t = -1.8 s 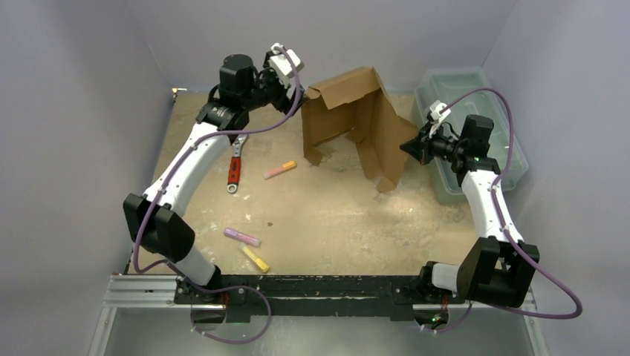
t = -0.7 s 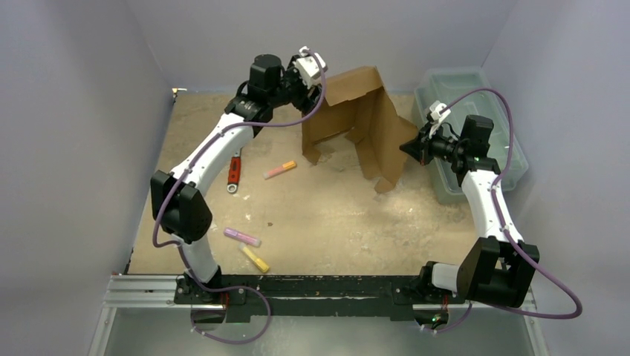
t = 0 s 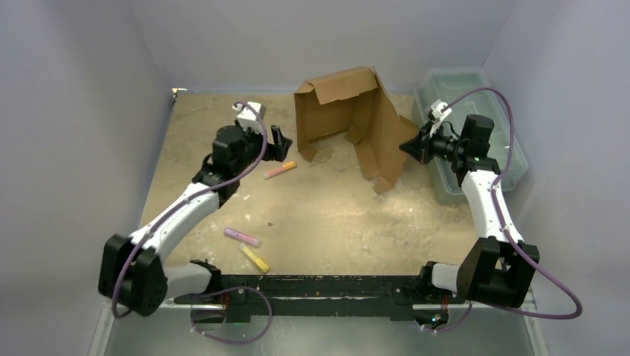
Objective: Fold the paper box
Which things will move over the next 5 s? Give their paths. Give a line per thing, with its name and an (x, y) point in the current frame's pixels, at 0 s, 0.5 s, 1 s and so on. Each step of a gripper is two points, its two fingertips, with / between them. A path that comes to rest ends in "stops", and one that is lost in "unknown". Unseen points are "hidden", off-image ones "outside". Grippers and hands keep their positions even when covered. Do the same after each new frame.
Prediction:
brown cardboard box: (355, 121) (353, 119) (351, 118) (351, 118) (345, 107) (346, 129) (346, 153) (346, 144) (322, 116) (318, 122) (322, 127)
robot's left gripper: (268, 134)/(290, 139) (286, 128)/(300, 130) (279, 114)/(293, 116) (294, 113)/(295, 114) (284, 112)/(284, 112) (289, 144)/(289, 144) (287, 170)/(288, 170) (289, 160)/(289, 160) (288, 159)/(289, 159) (285, 172)/(285, 172) (277, 154)/(277, 154)
robot's right gripper: (400, 145)/(400, 145) (399, 145)/(399, 145) (399, 145)/(399, 145) (399, 146)/(399, 146) (408, 128)/(408, 128) (416, 142)/(416, 142) (408, 161)/(408, 161) (405, 151)/(406, 151) (394, 164)/(402, 155) (394, 142)/(407, 126) (391, 146)/(404, 128)

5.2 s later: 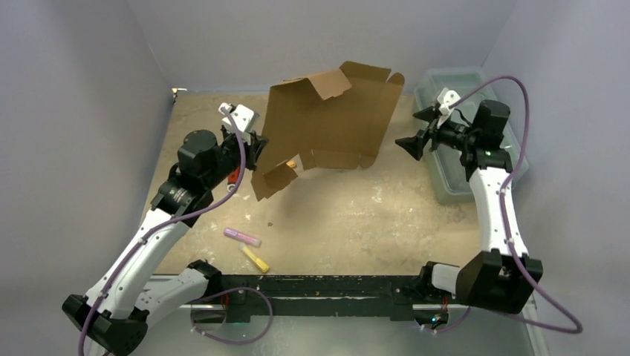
brown cardboard box: (324, 123) (323, 126) (320, 137) (318, 149) (317, 157) (317, 159) (317, 162) (330, 143) (345, 128) (349, 131) (347, 125)
robot's left gripper: (267, 138)/(268, 139) (258, 134)/(259, 134) (254, 150)/(255, 151) (252, 159)/(253, 160) (253, 161)/(254, 161) (251, 163)/(252, 163) (252, 163)/(253, 163) (261, 152)/(261, 153) (283, 154)/(283, 154) (289, 155)/(290, 155) (285, 145)/(286, 145)
robot's right gripper: (396, 140)/(413, 115) (388, 151)/(404, 138) (386, 139)/(403, 131) (370, 140)/(383, 133) (370, 143)/(377, 137) (370, 152)/(378, 148) (370, 153)/(370, 153) (387, 114)/(387, 114) (402, 113)/(402, 113) (399, 109)/(399, 109) (392, 101)/(392, 100)

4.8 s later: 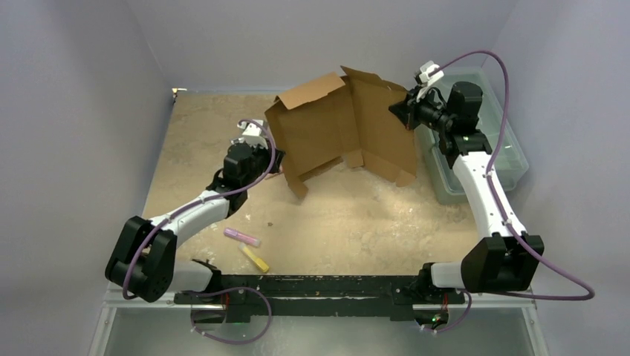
brown cardboard box: (345, 127) (350, 120) (356, 139) (353, 151) (338, 141) (343, 135) (360, 153) (362, 162) (351, 157) (348, 156) (345, 160)
robot's left gripper: (284, 151)/(284, 151) (290, 143)/(291, 143) (300, 160)/(300, 160) (298, 172)/(299, 172) (283, 165)/(284, 164) (284, 156)/(284, 156) (305, 173)/(305, 172) (311, 189)/(311, 189) (299, 182)/(300, 181) (291, 172)/(292, 172) (283, 165)/(291, 165)
robot's right gripper: (391, 106)/(391, 106) (400, 103)/(400, 103) (412, 124)/(412, 124) (398, 126)/(398, 126) (382, 116)/(382, 116) (392, 112)/(392, 112) (410, 126)/(410, 126) (401, 130)/(401, 130) (387, 133)/(387, 133) (386, 142)/(386, 142) (390, 147)/(390, 147)

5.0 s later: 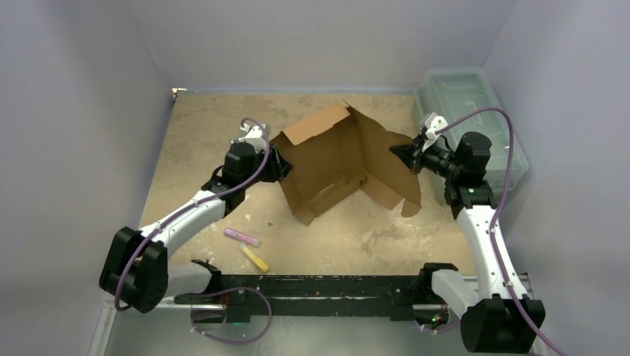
robot's left gripper: (284, 165)/(291, 165) (259, 153)/(279, 155) (257, 125)/(273, 130) (275, 125)/(287, 136) (237, 163)/(254, 167) (269, 185)/(274, 185) (264, 188)/(269, 187) (264, 201)/(267, 201) (328, 242)/(336, 249) (321, 204)/(339, 212) (319, 202)/(332, 209)

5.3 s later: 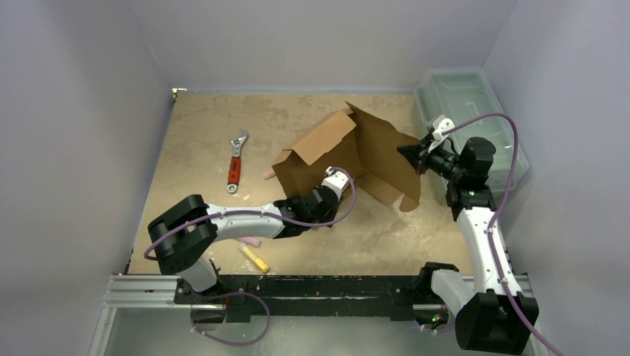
robot's left gripper: (330, 208)/(335, 211) (340, 221)/(346, 225) (330, 219)/(341, 226) (284, 225)/(297, 227) (282, 227)/(297, 224) (292, 224)/(300, 219) (312, 217)/(316, 215) (320, 222)/(328, 219) (314, 226)/(326, 230) (267, 134)/(301, 151) (290, 121)/(317, 140)

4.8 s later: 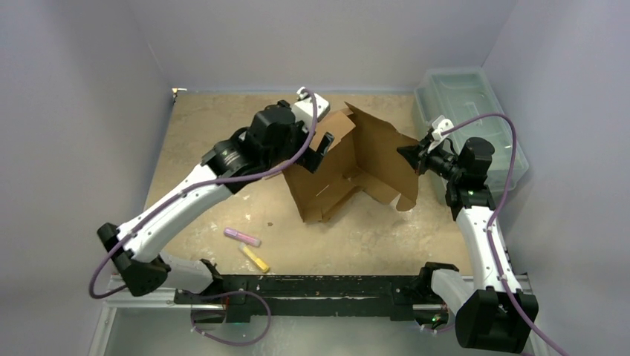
brown cardboard box: (349, 161) (344, 160) (345, 160) (344, 158) (343, 158) (342, 155) (346, 149) (351, 143) (354, 138) stops
robot's left gripper: (296, 129)/(324, 150) (293, 118)/(318, 137) (236, 161)/(263, 167) (268, 192)/(285, 191) (280, 179)/(283, 179) (275, 163)/(275, 163) (269, 153)/(270, 153) (284, 145)/(284, 145) (293, 139)/(294, 139) (299, 136)/(303, 137) (303, 139)/(313, 139)

